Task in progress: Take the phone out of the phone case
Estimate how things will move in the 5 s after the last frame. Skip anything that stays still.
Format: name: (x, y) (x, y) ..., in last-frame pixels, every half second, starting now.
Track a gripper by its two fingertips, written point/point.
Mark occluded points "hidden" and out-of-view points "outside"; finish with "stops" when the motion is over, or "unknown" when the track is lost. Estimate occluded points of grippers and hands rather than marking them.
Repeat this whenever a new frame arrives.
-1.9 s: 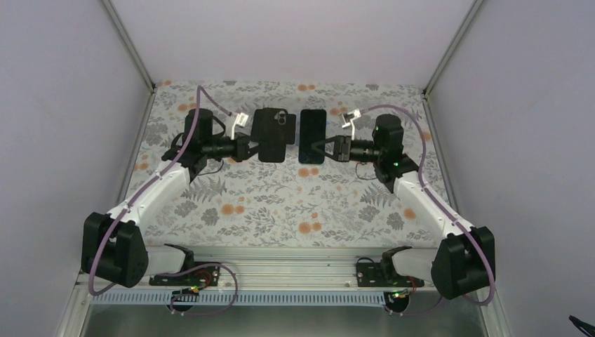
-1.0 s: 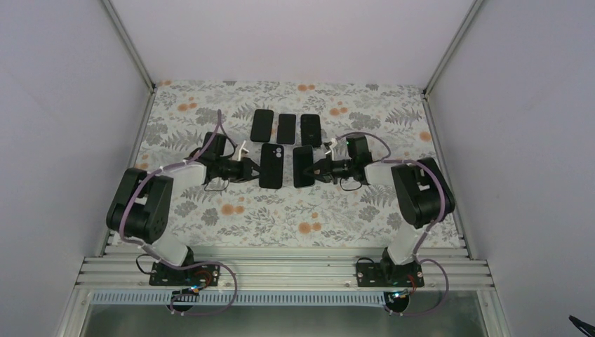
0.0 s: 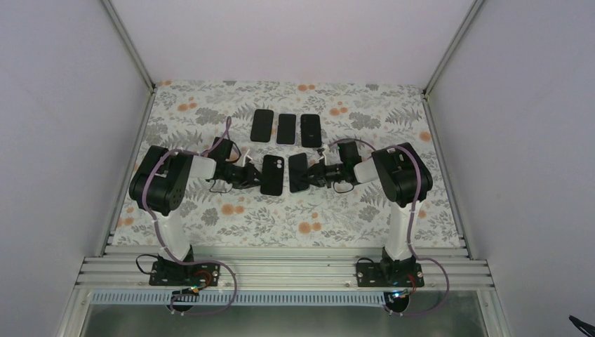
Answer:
robot's left gripper: (266, 182)/(267, 181) (268, 180)/(271, 178) (260, 176)/(275, 170) (248, 160)/(268, 159) (238, 136)/(261, 140) (232, 136)/(256, 139) (229, 138)/(253, 139) (228, 128)/(253, 130) (239, 118)/(265, 121) (248, 117)/(273, 121) (250, 124)/(274, 128)
robot's right gripper: (298, 178)/(299, 179) (296, 176)/(299, 181) (294, 171)/(302, 180) (296, 168)/(307, 174) (300, 168)/(311, 173) (300, 170)/(313, 175) (296, 171)/(309, 176) (296, 169)/(308, 173) (304, 151)/(317, 151) (310, 146)/(324, 147) (315, 144)/(329, 145)

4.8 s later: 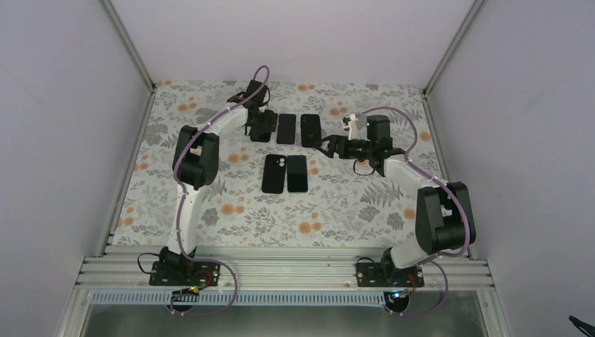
phone in black case: (262, 126) (262, 126) (261, 126) (256, 114) (259, 103) (283, 107) (293, 107) (296, 111) (300, 113) (302, 114) (306, 121)
robot's left gripper: (250, 121)/(274, 126) (250, 125)/(273, 129) (253, 125)/(272, 128) (246, 122)/(266, 124) (246, 102)/(268, 105) (269, 104)/(292, 113) (279, 102)/(302, 114) (282, 106)/(304, 118) (282, 103)/(308, 121) (265, 97)/(282, 117) (274, 124)/(276, 146)
robot's right gripper: (314, 144)/(328, 146) (316, 143)/(330, 145) (317, 142)/(331, 144) (315, 123)/(329, 126) (309, 107)/(319, 113) (292, 105)/(301, 111) (296, 105)/(301, 109) (298, 108)/(299, 109) (304, 108)/(304, 109) (308, 111)/(308, 111) (312, 117)/(312, 116)

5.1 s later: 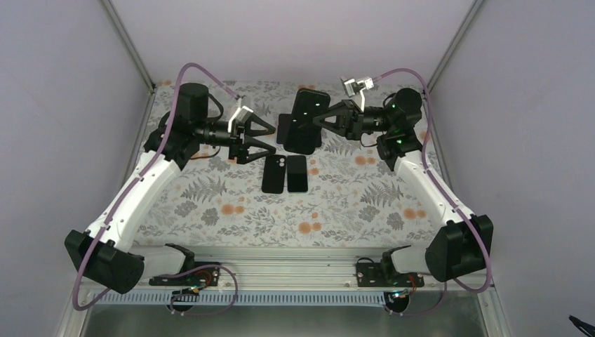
robot's left gripper: (274, 131)/(275, 150) (281, 137)/(281, 151) (292, 139)/(291, 149) (294, 137)/(294, 139) (290, 129)/(290, 131) (291, 129)/(291, 131) (287, 122)/(289, 131) (281, 132)/(281, 142) (284, 137)/(284, 145) (285, 139)/(285, 144) (284, 136)/(285, 139)
robot's right gripper: (313, 118)/(313, 117) (316, 118)/(315, 117) (310, 124)/(310, 123) (308, 126)/(307, 123) (305, 126)/(305, 123) (303, 125)/(303, 123) (303, 124)/(303, 123) (307, 121)/(307, 120) stops

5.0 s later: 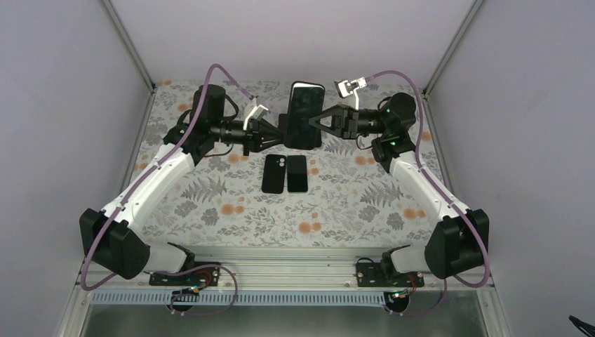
robot's left gripper: (284, 136)/(285, 139) (285, 142)/(284, 151) (286, 141)/(286, 145) (286, 138)/(286, 141) (283, 130)/(284, 133) (283, 141)/(280, 153) (287, 140)/(286, 149) (287, 144)/(286, 148) (287, 143)/(287, 146) (287, 141)/(287, 145) (277, 115)/(281, 128)

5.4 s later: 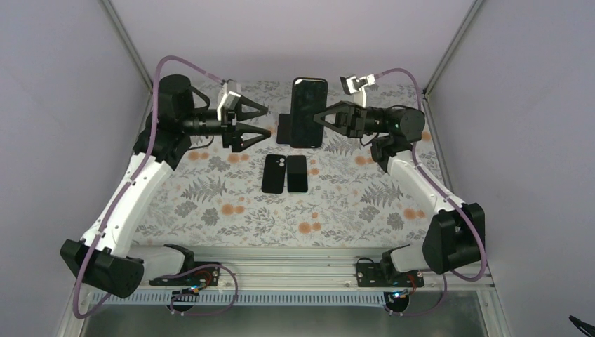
phone in black case: (309, 113) (306, 104) (305, 101) (307, 108) (308, 114) (307, 115) (309, 114) (310, 114) stops
robot's left gripper: (267, 111)/(270, 134) (290, 118)/(292, 133) (297, 120)/(297, 122) (294, 126)/(295, 128) (295, 128)/(295, 130) (283, 118)/(284, 129) (280, 130)/(279, 139) (281, 130)/(280, 139) (284, 131)/(282, 141) (283, 138)/(282, 141) (283, 138)/(282, 142)
robot's right gripper: (314, 116)/(313, 116) (310, 108)/(310, 107) (310, 104)/(309, 103) (311, 109)/(311, 105) (309, 115)/(309, 112) (309, 115)/(308, 115) (311, 114)/(311, 114) (312, 114)/(311, 114) (312, 115)/(311, 114) (312, 117)/(312, 116) (314, 120)/(313, 119)

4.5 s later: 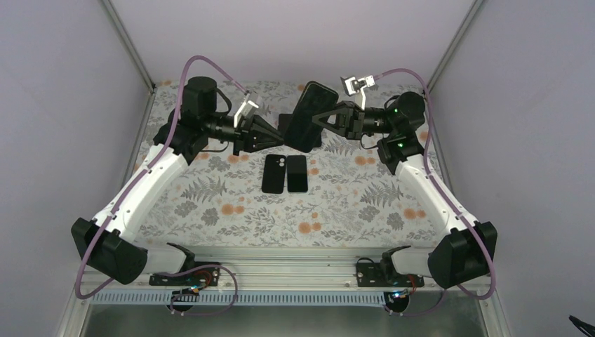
phone in black case: (311, 117) (312, 117) (307, 132) (312, 117) (310, 114) (308, 114) (305, 116) (303, 118) (300, 118) (297, 118) (294, 130)
robot's left gripper: (283, 138)/(282, 141) (283, 138)/(282, 142) (284, 125)/(284, 130) (276, 126)/(273, 151) (281, 131)/(279, 147) (281, 136)/(281, 142) (279, 140)/(278, 144) (274, 143)/(272, 147) (272, 138)/(271, 141) (275, 128)/(274, 134) (281, 129)/(279, 140)
robot's right gripper: (312, 118)/(312, 117) (314, 120)/(313, 119) (308, 137)/(307, 136) (314, 116)/(313, 115) (310, 116)/(310, 115) (310, 116)/(310, 115) (308, 120)/(307, 118) (304, 125)/(303, 123) (302, 123)/(301, 122) (296, 125)/(295, 123) (294, 137)/(293, 135)

